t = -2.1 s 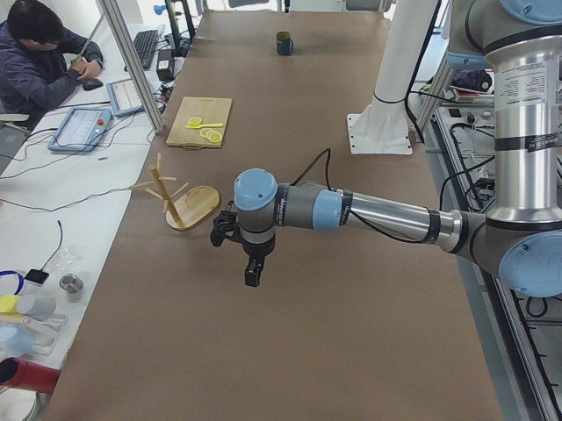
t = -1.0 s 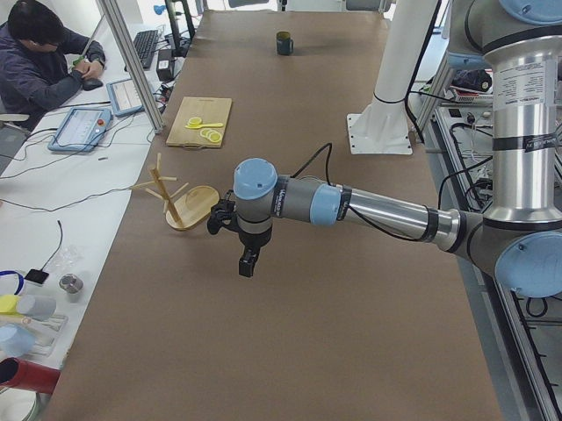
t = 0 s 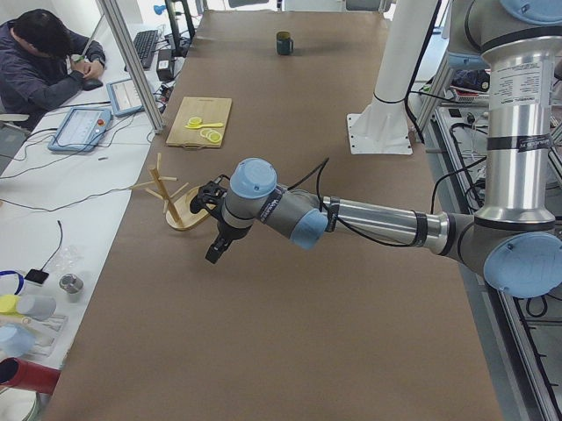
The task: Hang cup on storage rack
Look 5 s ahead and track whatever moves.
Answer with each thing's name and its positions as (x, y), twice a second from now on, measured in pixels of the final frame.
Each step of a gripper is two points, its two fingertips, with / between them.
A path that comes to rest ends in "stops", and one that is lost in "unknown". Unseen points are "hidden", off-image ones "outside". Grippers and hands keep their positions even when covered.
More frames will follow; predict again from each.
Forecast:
dark teal cup with yellow interior: (284, 44) (284, 44) (284, 44) (284, 44) (284, 44) (284, 44) (282, 43) (274, 43) (264, 47) (259, 63) (264, 82)
robot's right gripper: (277, 11)/(274, 3) (283, 17)/(280, 9) (287, 31)/(282, 24) (283, 36)/(279, 29) (281, 37)/(278, 30) (281, 39)/(279, 34) (278, 38)/(278, 37) (272, 36)/(272, 36) (262, 38)/(262, 37) (258, 56)/(258, 56) (261, 78)/(261, 78)

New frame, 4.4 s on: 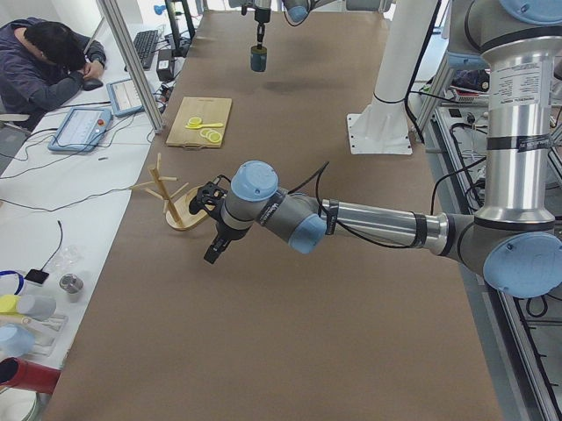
dark teal cup with yellow interior: (258, 59) (263, 78) (268, 97) (273, 112) (275, 120) (274, 124) (273, 128) stops
robot's left gripper: (212, 258)/(231, 233) (212, 259)/(231, 235) (213, 261)/(231, 236) (212, 260)/(230, 236) (210, 258)/(229, 234) (209, 257)/(228, 233) (208, 252)/(227, 228) (209, 221)/(231, 203) (222, 199)/(243, 183) (229, 184)/(249, 170) (239, 173)/(257, 159)
robot's right gripper: (259, 51)/(259, 51) (259, 74)/(260, 74) (270, 92)/(271, 92) (281, 102)/(281, 102) (279, 115)/(280, 115) (276, 120)/(283, 117) (268, 107)/(281, 99) (257, 87)/(266, 78) (251, 68)/(255, 58) (251, 44)/(252, 35) (259, 21)/(258, 13)

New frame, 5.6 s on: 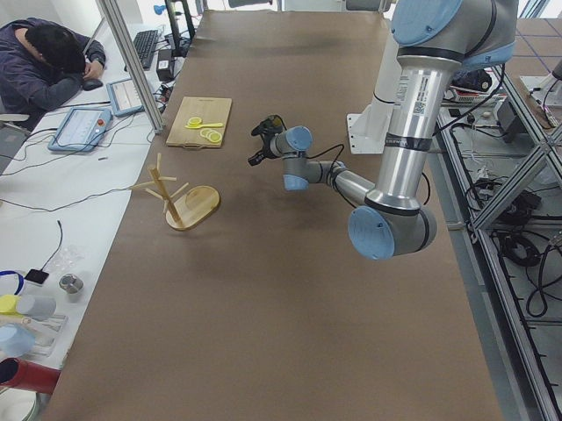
dark teal cup with yellow interior: (273, 130) (273, 130) (273, 130) (273, 130) (273, 129) (273, 129) (272, 127) (270, 123) (266, 119) (253, 109) (236, 99)
robot's left gripper: (250, 160)/(264, 149) (253, 152)/(266, 142) (261, 146)/(273, 136) (263, 146)/(272, 138) (263, 146)/(271, 139) (263, 146)/(269, 140) (265, 143)/(267, 142) (266, 140)/(266, 139) (265, 137)/(265, 136) (261, 125)/(261, 124) (245, 113)/(245, 112)

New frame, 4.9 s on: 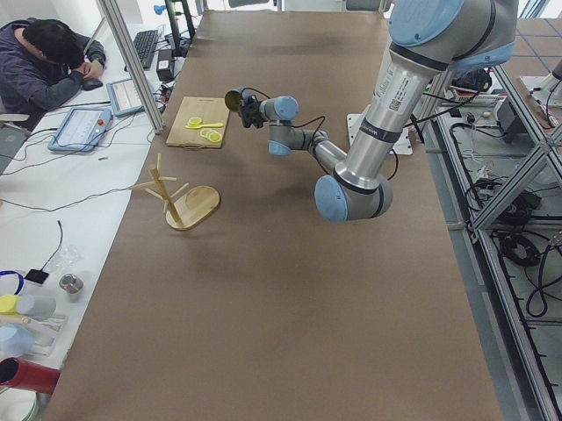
dark teal cup with yellow interior: (238, 99) (219, 95) (202, 103) (186, 113) (176, 125) (170, 137) (166, 145) (163, 148) (162, 153) (162, 157) (162, 162)
robot's left gripper: (247, 114)/(247, 113) (230, 107)/(230, 107) (215, 108)/(214, 108) (200, 118)/(199, 117) (191, 127)/(190, 126) (186, 141)/(185, 141) (182, 147)/(182, 146) (179, 152)/(178, 151) (180, 158)/(180, 157) (183, 162)/(182, 162) (185, 162)/(184, 161)

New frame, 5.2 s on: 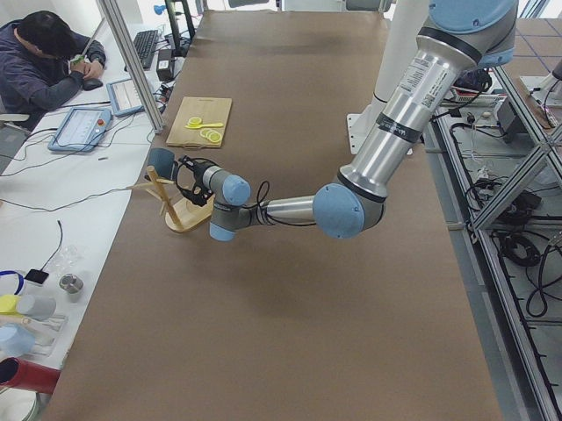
robot's left gripper: (189, 164)/(183, 159) (197, 168)/(180, 155) (202, 159)/(185, 145) (207, 151)/(196, 131) (210, 159)/(213, 136) (206, 172)/(219, 151) (204, 187)/(221, 170) (198, 194)/(217, 178) (184, 213)/(204, 194) (179, 244)/(201, 224) (196, 278)/(212, 253)

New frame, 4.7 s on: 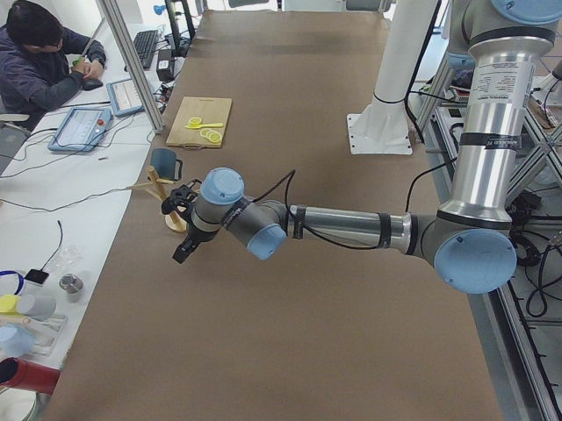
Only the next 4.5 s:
robot's left gripper: (182, 258)/(203, 236) (206, 289)/(219, 262) (231, 308)/(238, 278) (237, 302)/(242, 272) (244, 288)/(248, 258) (243, 290)/(248, 260) (243, 292)/(248, 262) (249, 296)/(254, 265) stops

